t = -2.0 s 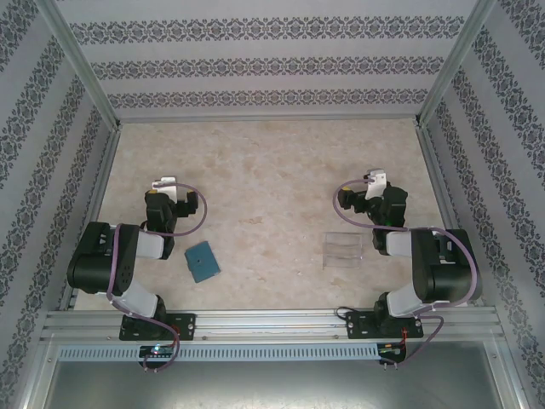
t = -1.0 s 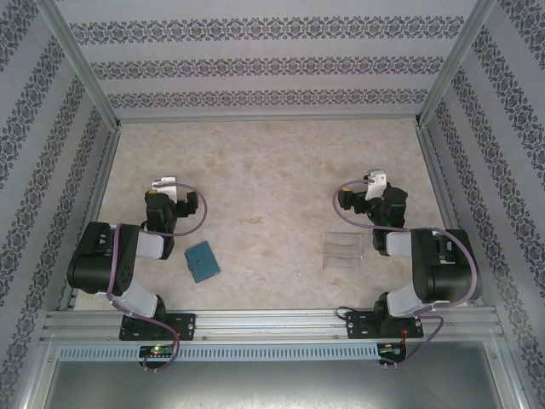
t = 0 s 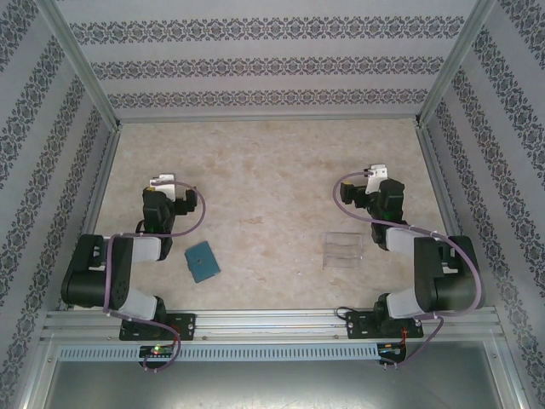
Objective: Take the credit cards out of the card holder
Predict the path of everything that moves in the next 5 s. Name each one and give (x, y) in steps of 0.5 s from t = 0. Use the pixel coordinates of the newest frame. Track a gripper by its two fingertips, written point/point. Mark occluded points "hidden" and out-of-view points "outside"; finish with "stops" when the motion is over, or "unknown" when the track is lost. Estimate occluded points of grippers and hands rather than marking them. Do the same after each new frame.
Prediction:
clear acrylic card stand: (343, 250) (343, 250) (343, 250) (343, 250) (343, 250) (343, 250) (343, 250) (343, 250) (341, 251) (326, 237) (301, 211)
robot's left gripper: (159, 186)/(188, 186) (149, 177)/(180, 173) (147, 182)/(178, 174) (152, 195)/(184, 188) (153, 203)/(184, 199) stops
robot's right gripper: (347, 182)/(375, 179) (345, 178)/(374, 177) (337, 190)/(364, 190) (338, 198)/(360, 201) (332, 221)/(345, 223) (327, 231)/(335, 232) (325, 236)/(331, 237) (324, 241)/(329, 241) (325, 242)/(326, 242) (310, 228)/(311, 228) (283, 200)/(284, 200)

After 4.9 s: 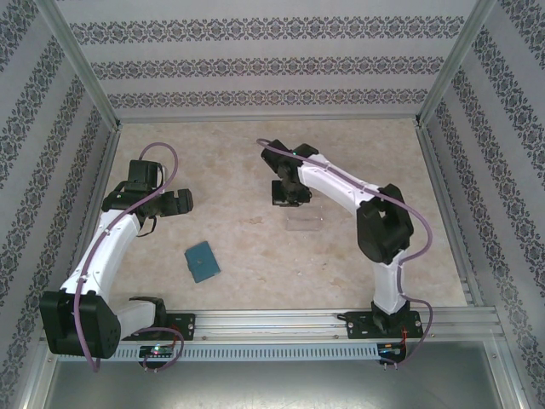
teal card holder: (202, 262) (202, 262) (202, 262) (202, 262) (202, 262) (202, 262) (202, 262) (204, 262) (226, 255) (265, 247) (273, 246)
clear acrylic card stand: (304, 213) (289, 202) (280, 195) stops
robot's left gripper: (155, 206)/(186, 202) (156, 206)/(187, 202) (156, 207)/(187, 203) (157, 208)/(188, 204) (170, 221)/(196, 214) (184, 255)/(212, 246) (188, 265)/(214, 254) (191, 264)/(213, 256) (211, 255)/(232, 249) (257, 244)/(278, 244) (263, 243)/(286, 245)
robot's right gripper: (288, 205)/(289, 205) (269, 189)/(270, 189) (266, 189)/(267, 189) (264, 189)/(268, 189) (264, 180)/(270, 180) (271, 189)/(277, 189) (276, 186)/(282, 186) (277, 188)/(282, 188) (291, 198)/(297, 198) (317, 210)/(322, 210) (324, 213)/(330, 214)

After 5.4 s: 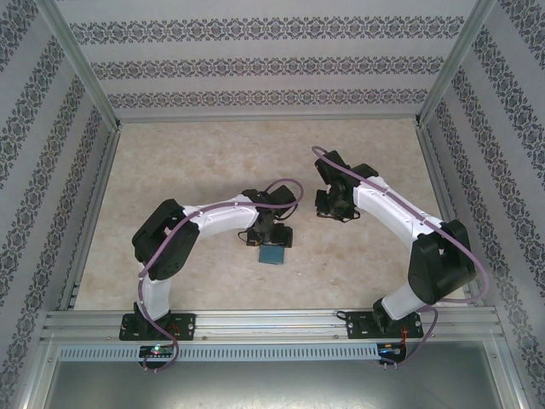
robot's left gripper: (261, 244)/(284, 246) (261, 241)/(283, 243) (264, 244)/(276, 245) (267, 245)/(273, 246) (271, 244)/(271, 244) (272, 244)/(272, 244) (272, 245)/(272, 245) (274, 245)/(274, 245) (275, 244)/(275, 244) (275, 245)/(275, 245) (269, 243)/(269, 243)
robot's right gripper: (323, 214)/(329, 215) (323, 214)/(329, 215) (323, 215)/(329, 216) (322, 221)/(327, 222) (306, 229)/(312, 231) (290, 232)/(299, 235) (289, 239)/(300, 243) (289, 238)/(299, 243) (284, 235)/(293, 240) (283, 240)/(289, 244) (287, 244)/(292, 246)

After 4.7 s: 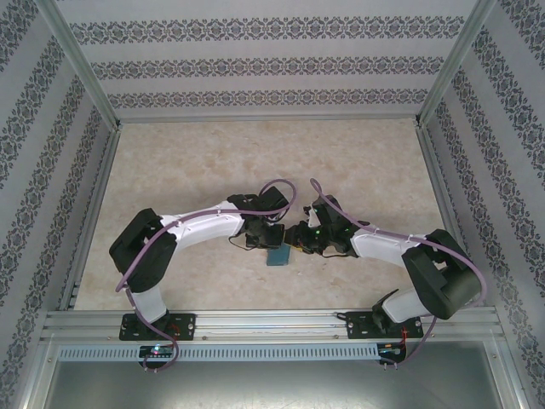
robot's left gripper: (274, 245)/(274, 245) (263, 245)/(263, 245) (254, 251)/(254, 251) stops
robot's right gripper: (284, 241)/(289, 244) (290, 244)/(298, 248) (291, 241)/(306, 244) (270, 237)/(298, 237) stops

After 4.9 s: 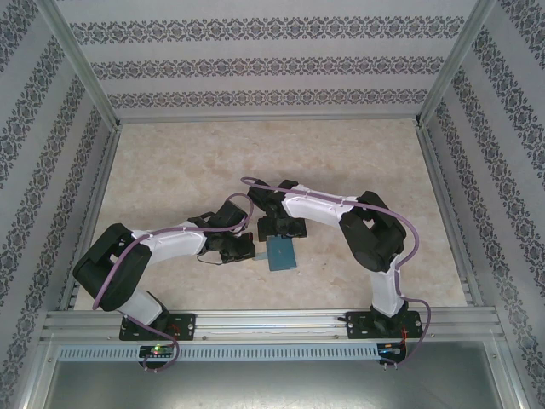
robot's left gripper: (253, 256)/(253, 256) (254, 256)/(254, 256) (254, 256)/(254, 256) (254, 255)/(254, 255) (252, 255)/(252, 255) (234, 252)/(243, 249) (260, 241)/(262, 240) (272, 244)/(273, 244) (272, 244)/(274, 244) (272, 244)/(273, 244) (263, 238)/(264, 238)
robot's right gripper: (269, 238)/(296, 236) (272, 236)/(299, 234) (279, 236)/(304, 234) (288, 239)/(313, 237) (288, 248)/(308, 249) (278, 243)/(290, 244) (281, 243)/(293, 244) (282, 241)/(299, 243) (282, 242)/(302, 244) (281, 242)/(303, 245) (290, 240)/(308, 243)

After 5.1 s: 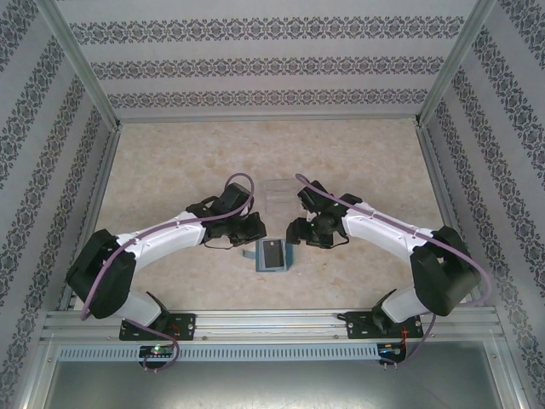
robot's left gripper: (263, 236)/(264, 235) (272, 240)/(273, 240) (272, 245)/(272, 245) (266, 247)/(266, 247) (266, 246)/(266, 246) (266, 247)/(266, 247) (265, 251)/(265, 251) (265, 251)/(265, 251) (266, 250)/(266, 250) (269, 253)/(269, 253) (270, 253)/(270, 253)
robot's right gripper: (292, 241)/(310, 244) (306, 246)/(327, 247) (309, 254)/(333, 250) (308, 252)/(330, 247) (303, 246)/(325, 242) (299, 239)/(317, 238) (290, 231)/(300, 232) (284, 242)/(291, 244) (292, 254)/(298, 256) (286, 248)/(292, 250) (279, 247)/(284, 249)

